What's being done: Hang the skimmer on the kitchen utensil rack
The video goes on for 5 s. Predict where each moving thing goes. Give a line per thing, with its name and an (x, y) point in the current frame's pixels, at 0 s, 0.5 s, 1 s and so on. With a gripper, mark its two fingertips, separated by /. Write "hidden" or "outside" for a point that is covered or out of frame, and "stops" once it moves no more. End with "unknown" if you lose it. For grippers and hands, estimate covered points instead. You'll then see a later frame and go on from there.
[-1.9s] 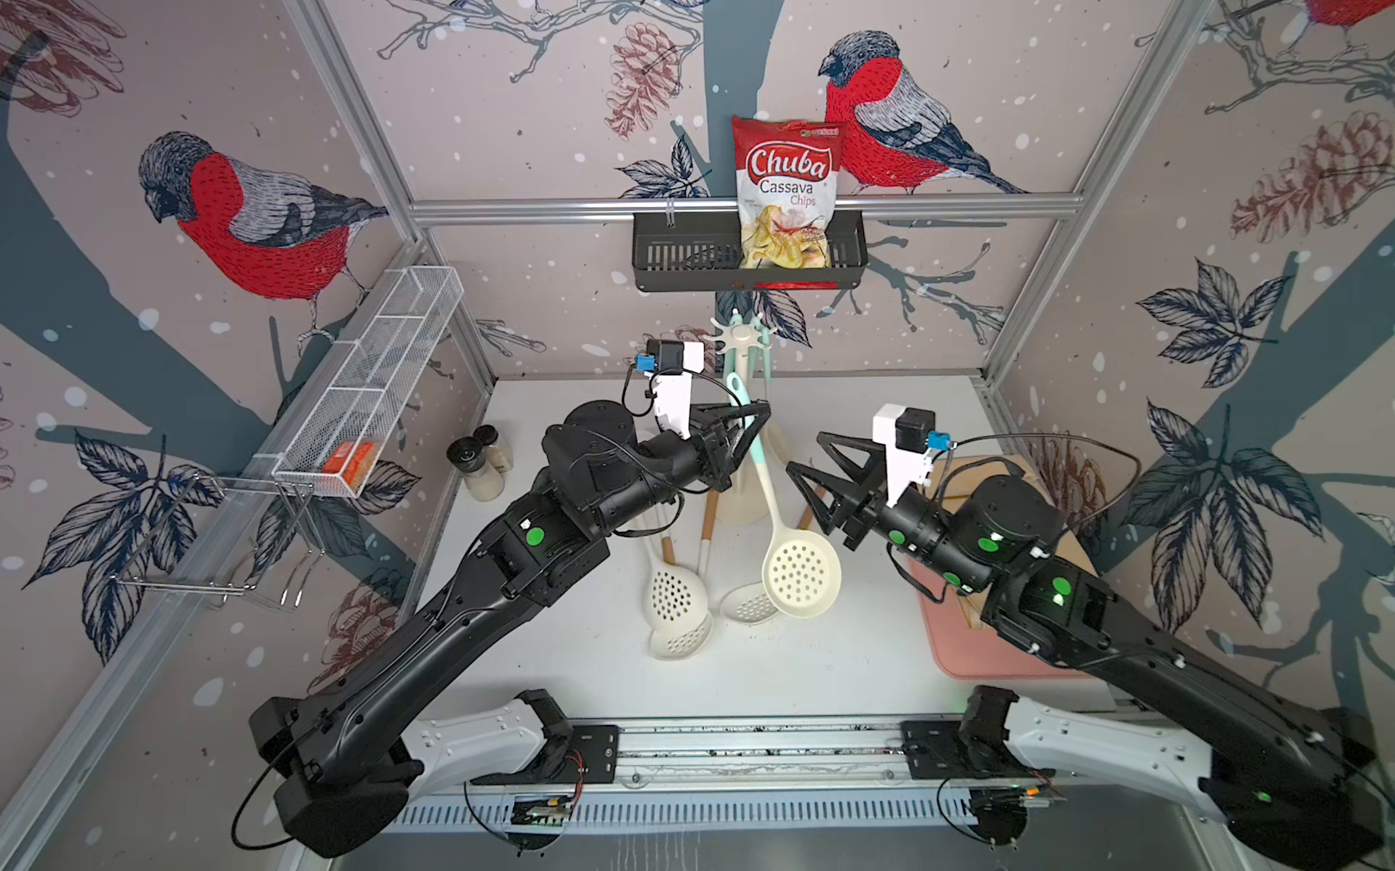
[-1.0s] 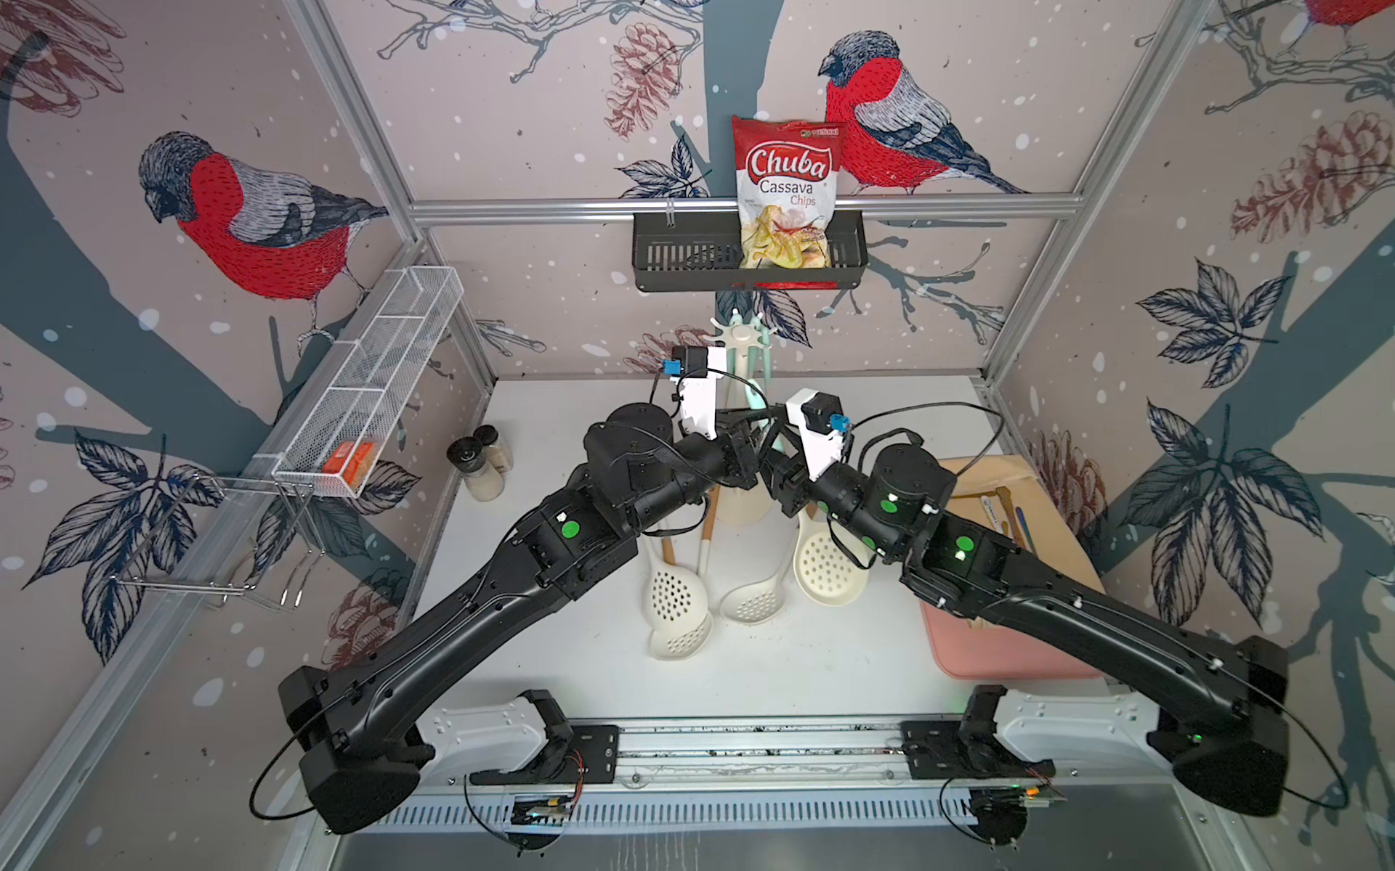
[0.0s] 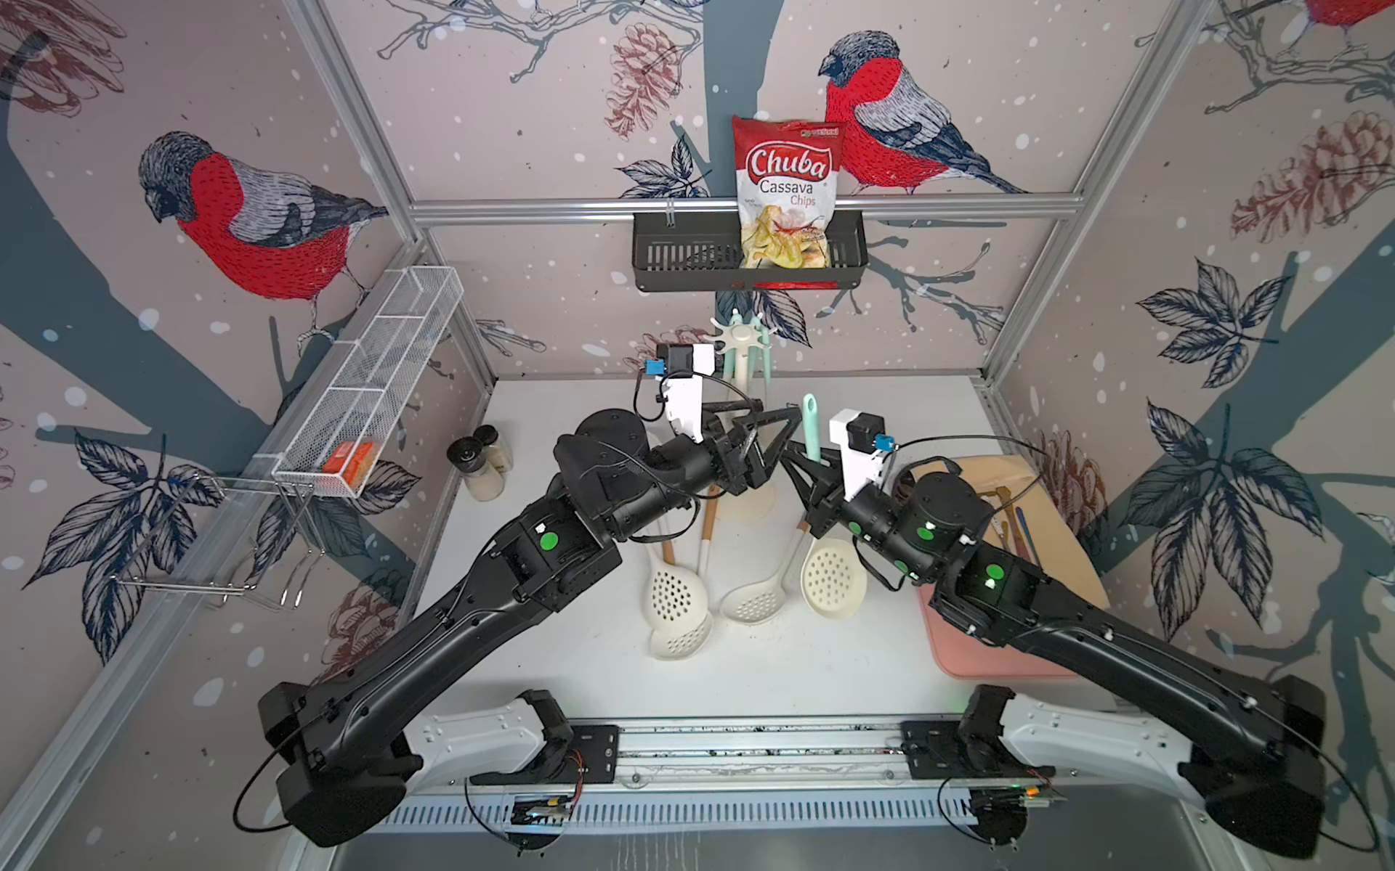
cream skimmer with mint handle: (826, 525) (840, 509) (822, 516) (813, 520) (810, 519) (809, 516) (809, 510) (837, 475) (828, 475) (820, 473) (788, 470)
robot's left gripper: (763, 404)/(798, 414) (715, 392)/(743, 398) (774, 417)/(794, 424) (786, 415)/(787, 416) (780, 415)/(786, 415) (777, 413)/(783, 414) (770, 411)/(790, 414) (672, 407)/(724, 414) (680, 427)/(729, 438) stops
robot's right gripper: (780, 451)/(788, 445) (806, 430)/(812, 426) (760, 448)/(765, 443) (749, 450)/(756, 444) (758, 443)/(778, 424) (761, 438)/(776, 424) (765, 435)/(772, 429) (801, 392)/(807, 388) (783, 396)/(788, 392) (774, 396)/(779, 393) (761, 401)/(765, 398)

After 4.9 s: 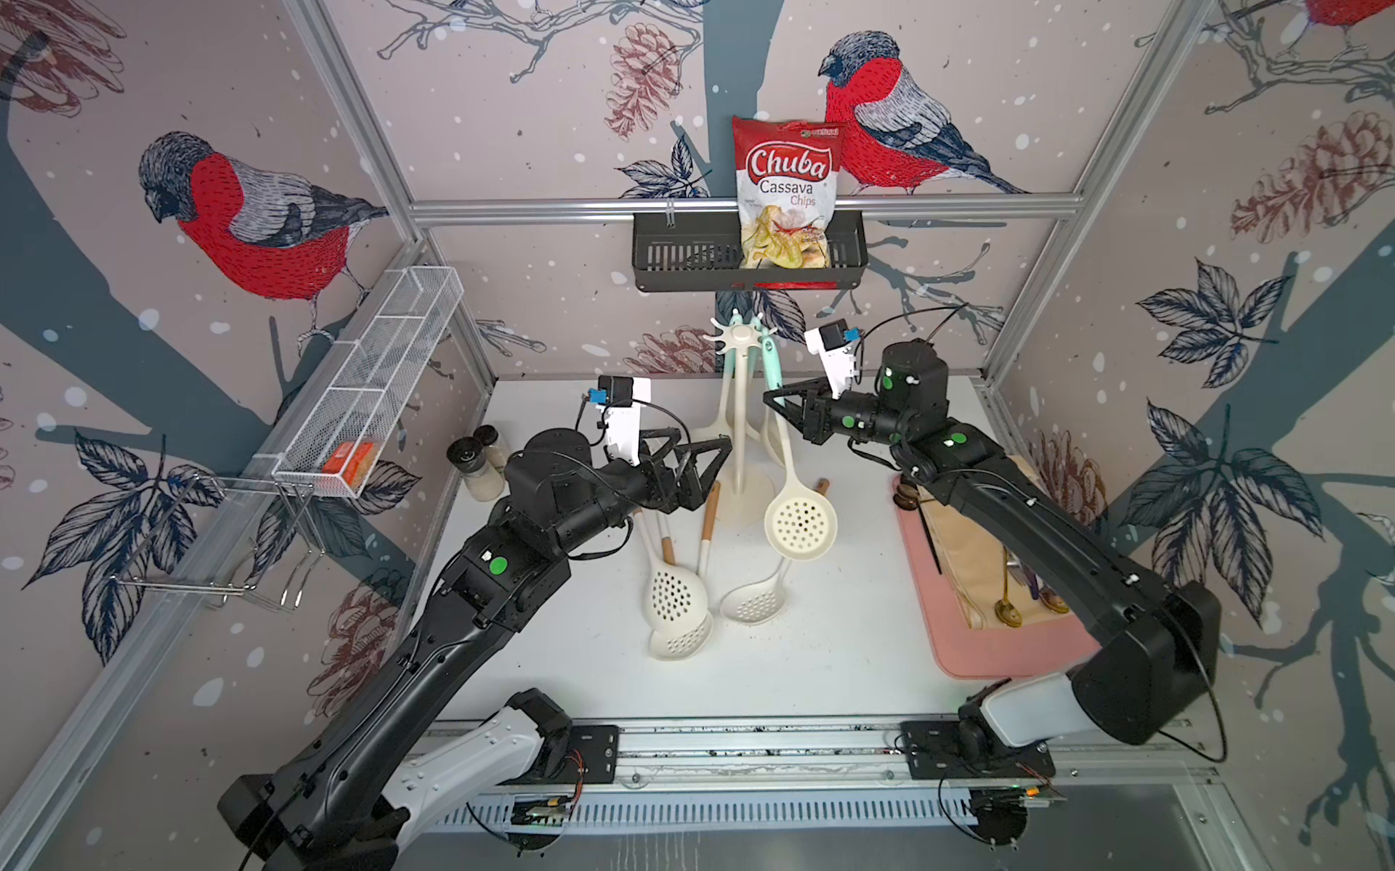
cream skimmer with mint handle: (793, 470) (765, 470) (767, 512) (763, 536) (767, 529) (780, 513) (820, 476) (841, 456) (827, 461) stops
robot's left gripper: (682, 433)/(729, 444) (688, 436)/(729, 445) (731, 410)/(766, 429) (754, 422)/(755, 423) (736, 410)/(741, 412) (733, 405)/(738, 406) (696, 395)/(743, 411) (693, 415)/(741, 425) (700, 394)/(747, 404) stops
robot's right gripper: (764, 397)/(769, 394) (761, 402)/(764, 400) (752, 443)/(753, 438) (736, 468)/(736, 462) (717, 457)/(742, 427) (724, 427)/(730, 421) (817, 383)/(826, 379) (789, 376)/(795, 371) (777, 388)/(783, 384) stops

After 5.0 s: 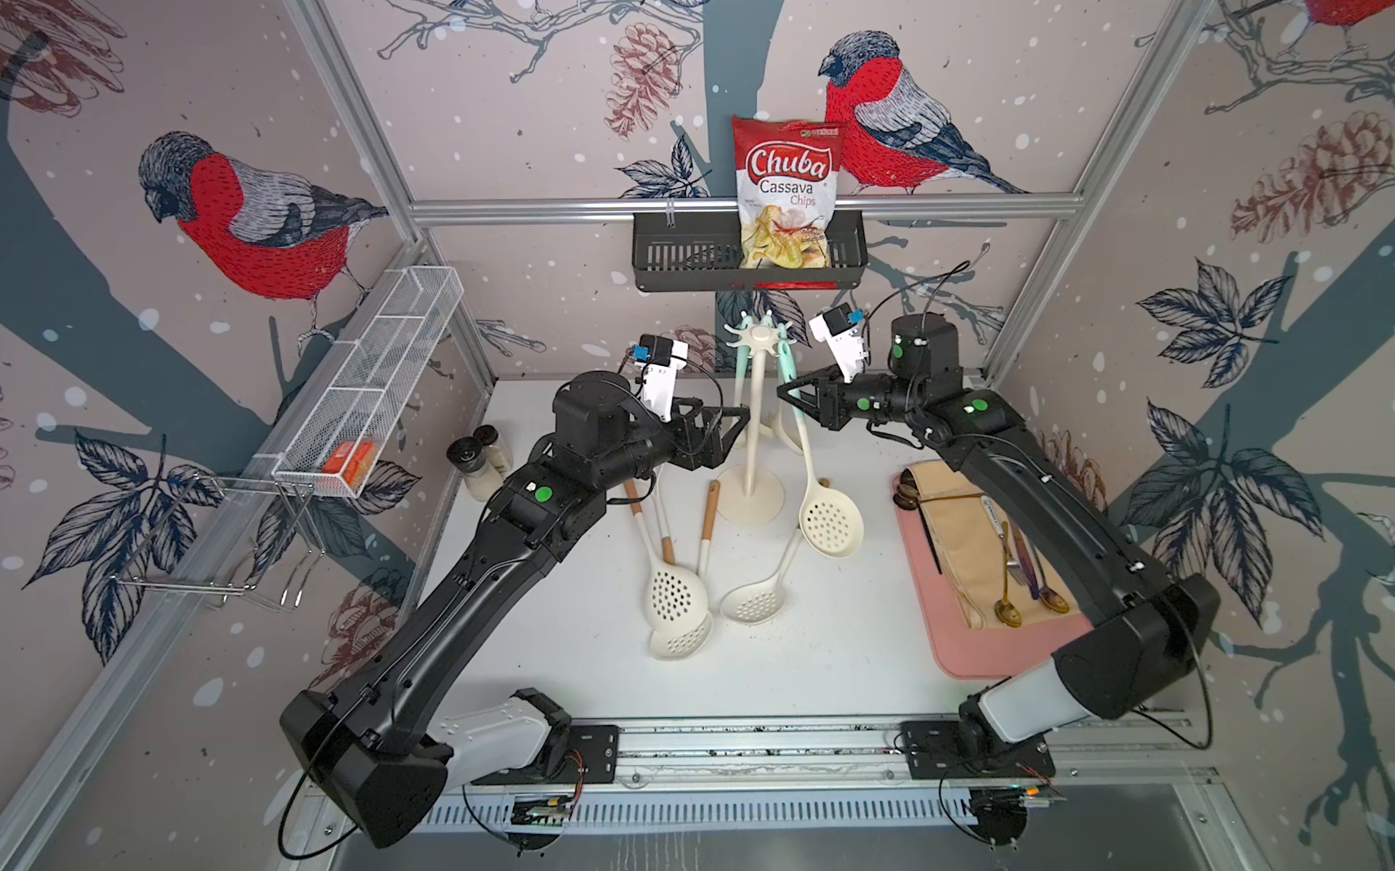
cream skimmer with mint handle: (820, 466) (830, 463) (828, 462) (804, 465) (790, 475) (774, 481) (780, 446) stops
robot's left gripper: (704, 404)/(747, 414) (705, 387)/(752, 397) (694, 358)/(747, 368) (696, 362)/(746, 371) (706, 369)/(745, 376) (709, 367)/(751, 374) (648, 426)/(695, 425) (608, 524)/(648, 510) (616, 517)/(646, 503) (628, 508)/(644, 501) (627, 489)/(636, 485)
robot's right gripper: (778, 391)/(784, 387) (800, 383)/(805, 380) (790, 388)/(795, 384) (780, 388)/(784, 385) (771, 413)/(774, 409) (770, 412)/(772, 408) (810, 412)/(839, 390) (827, 501)/(877, 503) (847, 513)/(885, 523) (844, 520)/(886, 536) (855, 508)/(895, 520)

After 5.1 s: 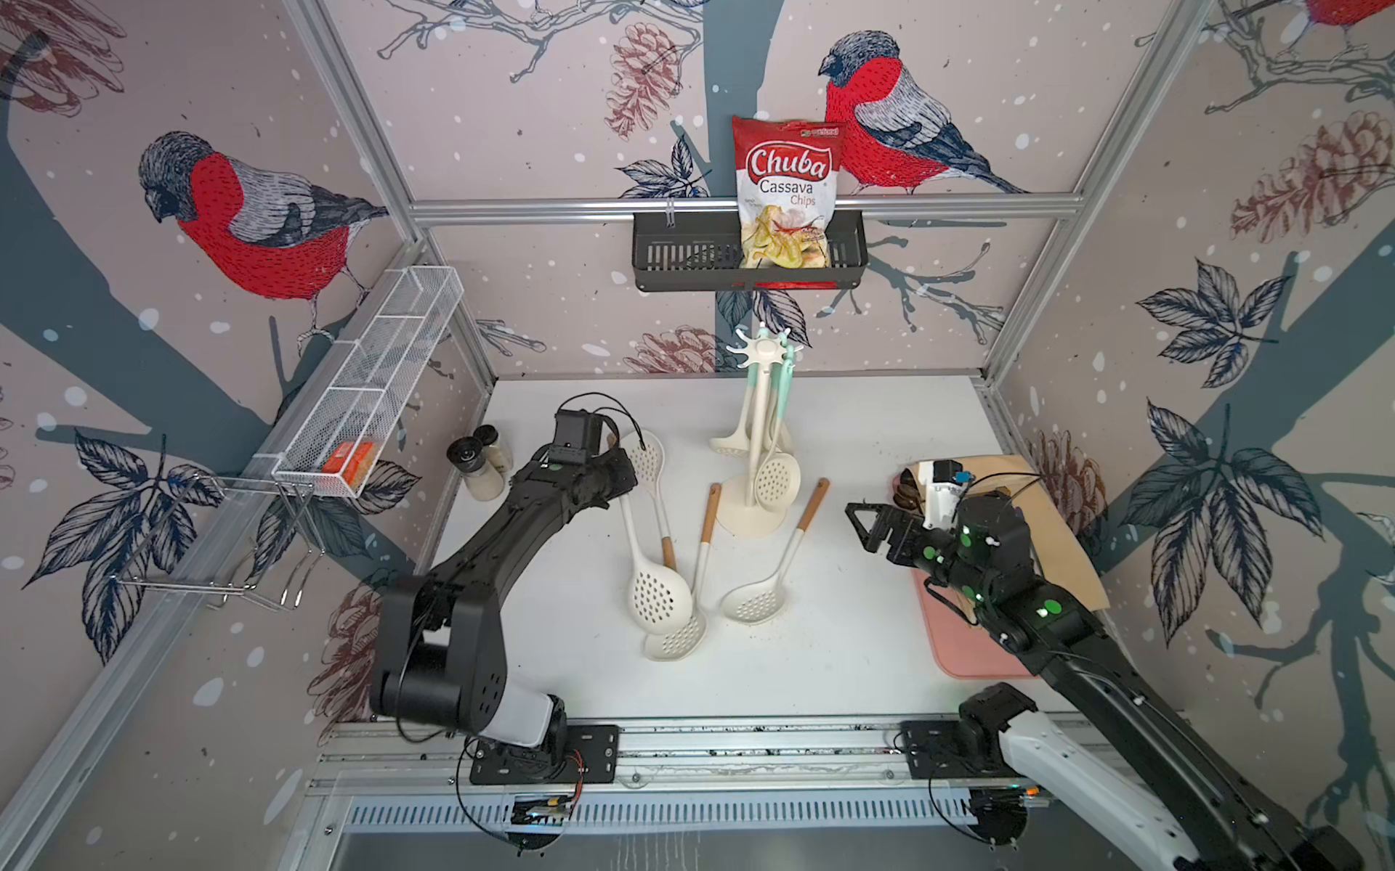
white skimmer with wooden handle: (650, 555) (663, 477) (739, 481) (759, 491) (771, 505) (776, 513) (774, 520) (809, 523) (850, 538) (827, 532) (816, 529)
robot's left gripper: (622, 478)/(631, 474) (657, 400)/(664, 401) (755, 397)/(758, 405) (769, 399)/(771, 408) (765, 364)/(782, 392) (771, 378)/(777, 387) (772, 388)/(777, 397) (744, 374)/(773, 415) (708, 403)/(752, 424) (704, 416)/(739, 433) (702, 426)/(734, 443)
robot's right gripper: (849, 508)/(888, 518) (789, 503)/(807, 486) (738, 475)/(741, 451) (734, 463)/(735, 457) (744, 481)/(745, 473) (746, 478)/(752, 450) (737, 452)/(739, 433) (786, 431)/(789, 424) (821, 431)/(832, 429) (779, 434)/(791, 430) (771, 426)/(783, 422)

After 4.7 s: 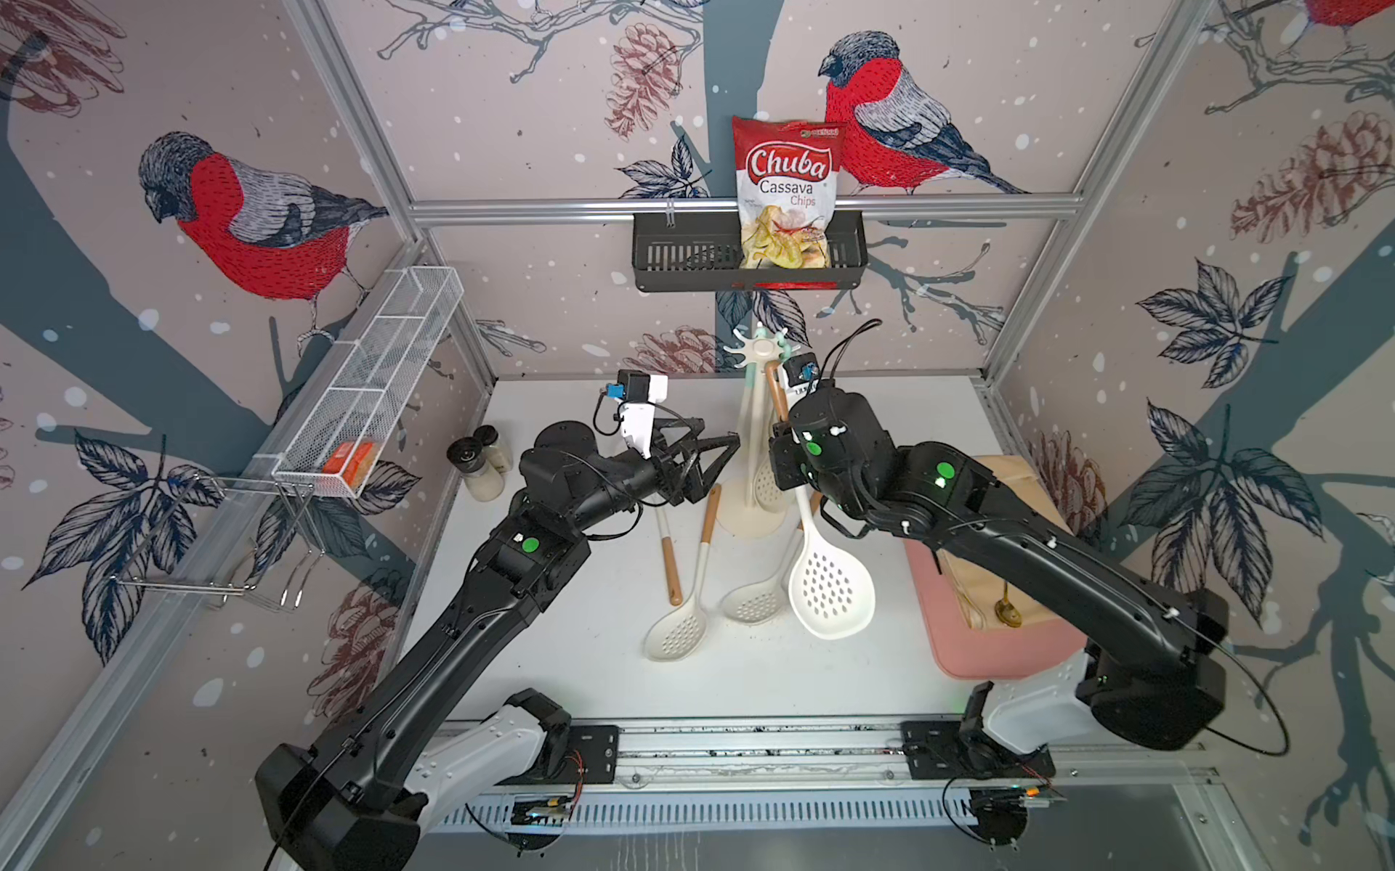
white skimmer with wooden handle: (817, 529) (814, 529) (811, 529) (803, 516) (794, 502) (770, 476) (763, 465) stops
robot's left gripper: (704, 423)/(737, 440) (702, 431)/(733, 447) (701, 435)/(732, 451) (700, 439)/(731, 455) (701, 439)/(730, 453) (688, 436)/(728, 452) (650, 462)/(687, 458) (630, 515)/(668, 504) (640, 519)/(675, 513) (632, 535)/(660, 530) (641, 525)/(642, 524)
robot's right gripper: (776, 429)/(788, 425) (772, 428)/(784, 424) (772, 429)/(784, 425) (769, 423)/(781, 420) (764, 422)/(777, 418) (749, 429)/(794, 417) (824, 418)/(857, 416) (817, 491)/(838, 491) (822, 504)/(842, 504) (832, 501)/(851, 501) (849, 497)/(869, 498)

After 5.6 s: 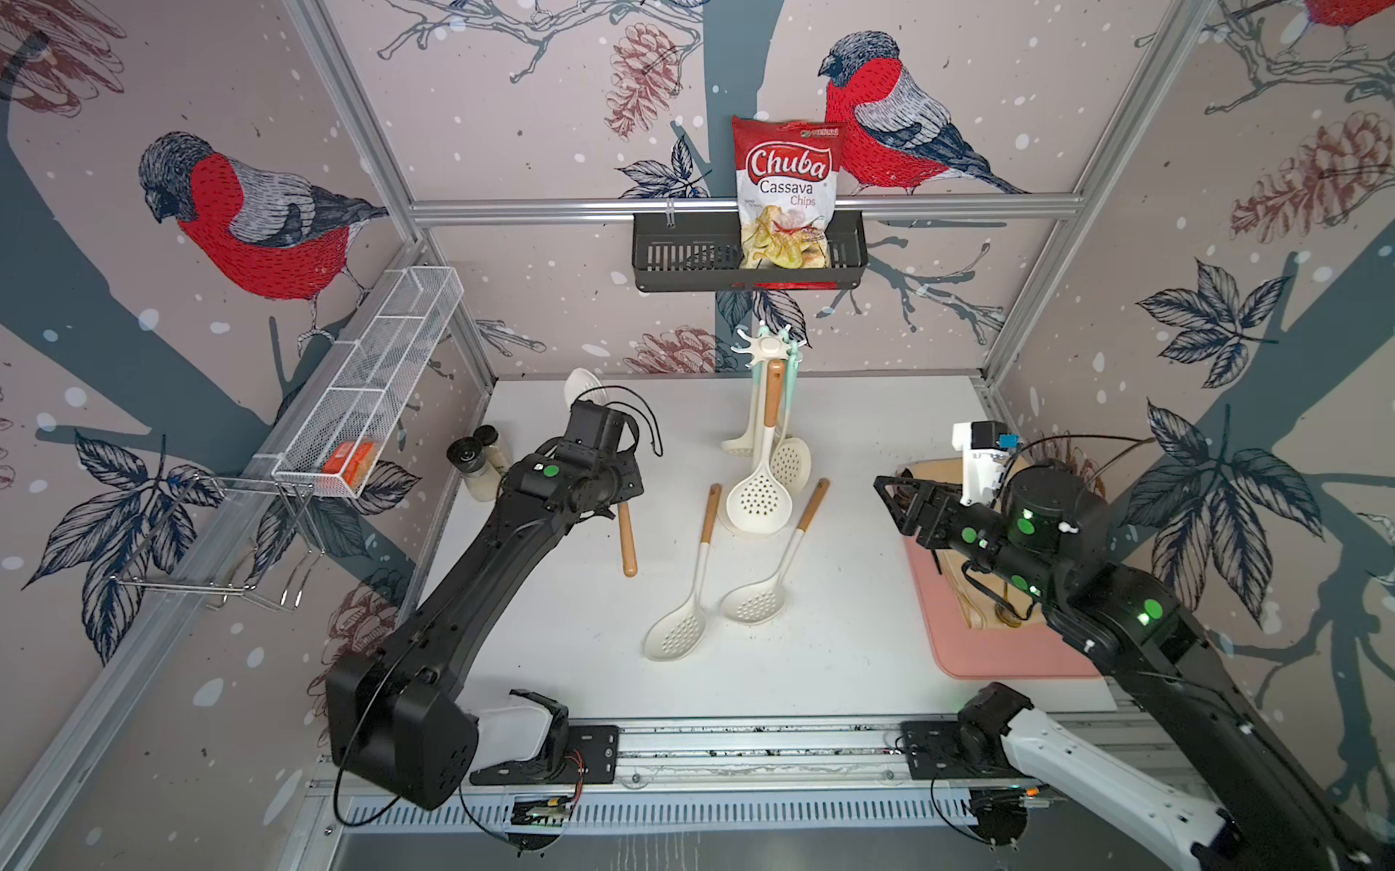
white skimmer with wooden handle: (602, 462) (622, 421) (643, 380) (716, 392) (748, 409) (775, 399) (824, 387) (818, 389) (811, 403) (803, 430) (782, 486)
robot's left gripper: (616, 479)/(623, 477) (622, 404)/(630, 403) (643, 395)/(650, 404) (687, 403)/(690, 412) (700, 409)/(700, 417) (711, 404)/(711, 412) (671, 401)/(733, 464) (692, 403)/(736, 416) (683, 354)/(706, 354) (690, 340)/(696, 340) (725, 382)/(734, 383)
robot's right gripper: (877, 480)/(905, 483) (888, 433)/(919, 439) (866, 385)/(890, 388) (877, 356)/(904, 371) (843, 367)/(864, 383) (838, 410)/(839, 410) (907, 407)/(910, 409) (892, 420)/(894, 421) (879, 436)/(880, 436) (889, 441)/(890, 441) (877, 409)/(921, 396)

